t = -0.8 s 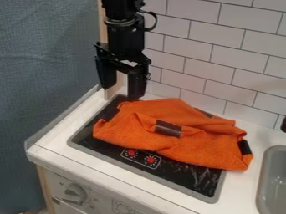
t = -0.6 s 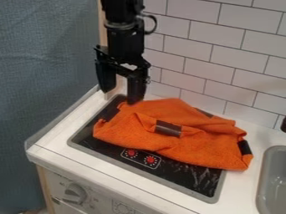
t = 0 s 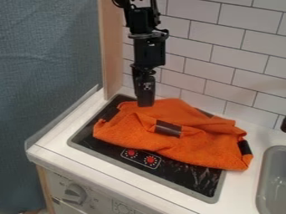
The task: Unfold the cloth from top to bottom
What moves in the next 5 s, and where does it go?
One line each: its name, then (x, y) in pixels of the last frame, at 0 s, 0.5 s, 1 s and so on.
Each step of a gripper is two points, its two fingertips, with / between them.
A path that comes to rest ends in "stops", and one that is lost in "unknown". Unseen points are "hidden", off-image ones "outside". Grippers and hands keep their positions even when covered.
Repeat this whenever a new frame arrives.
orange cloth: (177, 133) (177, 133) (177, 133) (177, 133) (177, 133) (177, 133) (178, 133) (177, 135) (171, 142) (167, 145) (164, 145)
black robot gripper: (140, 95)/(146, 106) (149, 98)/(138, 110) (149, 107)/(140, 117) (149, 115)/(143, 123) (148, 124)/(145, 130) (149, 119)/(146, 124) (150, 113)/(147, 118) (147, 115)/(144, 119) (128, 149)/(124, 154) (122, 162)/(114, 170) (126, 159)/(111, 173)

